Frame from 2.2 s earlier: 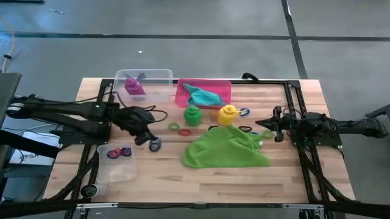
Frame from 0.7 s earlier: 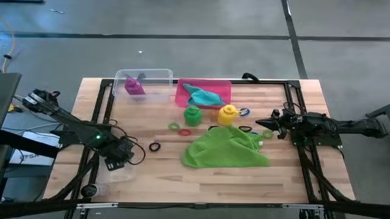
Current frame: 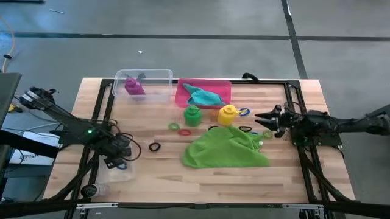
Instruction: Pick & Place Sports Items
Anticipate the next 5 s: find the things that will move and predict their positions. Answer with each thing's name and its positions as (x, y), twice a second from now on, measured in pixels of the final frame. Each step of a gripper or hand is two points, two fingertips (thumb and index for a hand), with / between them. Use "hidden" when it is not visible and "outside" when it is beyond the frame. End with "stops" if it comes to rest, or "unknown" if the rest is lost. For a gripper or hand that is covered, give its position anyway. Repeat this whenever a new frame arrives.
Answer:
black hair tie: (155, 147) (155, 147) (155, 147) (155, 147) hidden hidden hidden hidden (155, 147) (137, 151) hidden
left gripper: (116, 163)/(127, 158) (123, 156)/(132, 150) (131, 150)/(139, 144) (143, 148)/(150, 141) (147, 148)/(155, 143) (149, 148)/(157, 144) (152, 148)/(159, 146) (153, 148)/(158, 146) (153, 147)/(155, 145) (134, 150)/(136, 148) (123, 153)/(125, 152)
right gripper: (255, 121)/(255, 115) (245, 120)/(246, 113) (242, 121)/(242, 113) (247, 123)/(247, 114) (248, 123)/(249, 115) (249, 124)/(249, 115) (250, 124)/(250, 116) (250, 124)/(250, 116) (250, 124)/(250, 116) (250, 124)/(250, 116) (247, 127)/(249, 119)

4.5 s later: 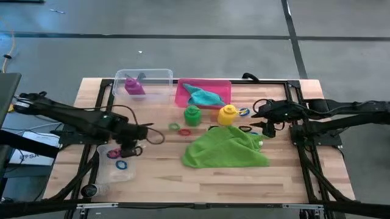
black hair tie: (137, 151) hidden hidden hidden hidden hidden hidden hidden hidden (110, 158) (110, 159)
green cloth: (225, 150) (225, 150) (225, 150) (225, 150) (225, 150) (225, 150) (225, 150) (221, 148) (217, 142) (214, 136) (223, 112)
left gripper: (134, 150)/(136, 148) (123, 153)/(125, 152) (112, 157)/(114, 156) (111, 157)/(114, 156) (111, 157)/(113, 156) (111, 157)/(113, 156) (111, 157)/(113, 156) (111, 157)/(113, 156) (110, 157)/(114, 156) (109, 157)/(118, 155) (113, 156)/(124, 153)
right gripper: (250, 124)/(250, 116) (247, 127)/(249, 119) (245, 131)/(247, 122) (244, 137)/(245, 129) (244, 144)/(244, 135) (244, 149)/(244, 141) (247, 154)/(247, 148) (243, 146)/(243, 144) (236, 132)/(236, 129) (228, 123)/(228, 121) (232, 94)/(233, 92)

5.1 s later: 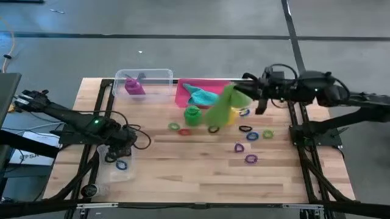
green cloth: (225, 106) (218, 90) (211, 74) (209, 82) (205, 89) (197, 94) (201, 93) stops
left gripper: (115, 156)/(126, 152) (120, 152)/(130, 148) (125, 149)/(135, 145) (130, 146)/(139, 141) (134, 143)/(143, 137) (137, 143)/(146, 136) (138, 143)/(148, 136) stops
right gripper: (234, 88)/(235, 86) (226, 73)/(227, 71) (219, 59)/(219, 57) (214, 69)/(215, 67) (207, 79)/(208, 77) (195, 87)/(196, 85) (203, 86)/(201, 77) (209, 85)/(205, 73) (211, 88)/(207, 75) (211, 92)/(208, 79) (213, 90)/(210, 77)
human hand: outside outside outside outside (233, 217)/(232, 211) (223, 215)/(219, 209) (239, 208)/(235, 198) (244, 206)/(240, 197) (244, 207)/(239, 199) (245, 207)/(241, 198) (249, 208)/(245, 198)

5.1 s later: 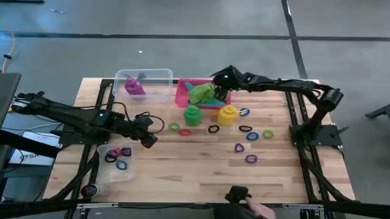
left gripper: (140, 144)/(149, 137) (141, 144)/(150, 137) (146, 143)/(155, 133) (159, 136)/(162, 124) (177, 124)/(173, 112) (186, 119)/(183, 105) (193, 118)/(190, 104) (199, 117)/(197, 104) (200, 116)/(198, 104) stops
right gripper: (214, 89)/(210, 76) (216, 88)/(218, 74) (222, 85)/(226, 76) (227, 87)/(232, 80) (227, 93)/(233, 85) stops
human hand: (250, 209)/(246, 198) (255, 214)/(253, 206) outside outside outside outside outside outside outside outside outside

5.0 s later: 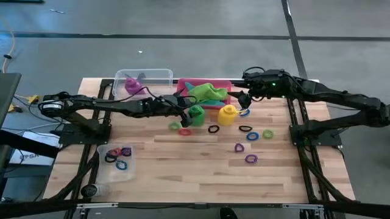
green bottle: (196, 116) (197, 116) (184, 95) (175, 88) (168, 84) (161, 81) stops
left gripper: (201, 114)/(200, 105) (200, 113)/(199, 105) (185, 94)/(183, 84) (178, 88)/(175, 79) (173, 86)/(170, 76) (168, 84)/(165, 74) (168, 84)/(165, 74) (168, 83)/(166, 74) (169, 84)/(165, 71) (163, 78)/(159, 68) (162, 75)/(150, 66)

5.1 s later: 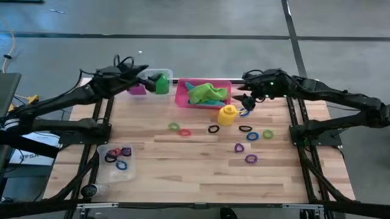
left gripper: (161, 74)/(149, 66) (168, 84)/(157, 74) (174, 94)/(165, 82) (175, 100)/(168, 87) (175, 103)/(168, 91) (174, 107)/(167, 95) (178, 114)/(170, 102) (179, 120)/(172, 108) stops
right gripper: (232, 97)/(237, 89) (230, 97)/(236, 89) (228, 97)/(234, 89) (227, 100)/(233, 91) (232, 110)/(235, 101) (238, 122)/(239, 112) (244, 133)/(245, 124) (246, 143)/(247, 134) (241, 148)/(242, 139) (236, 151)/(238, 143) (237, 151)/(239, 145)

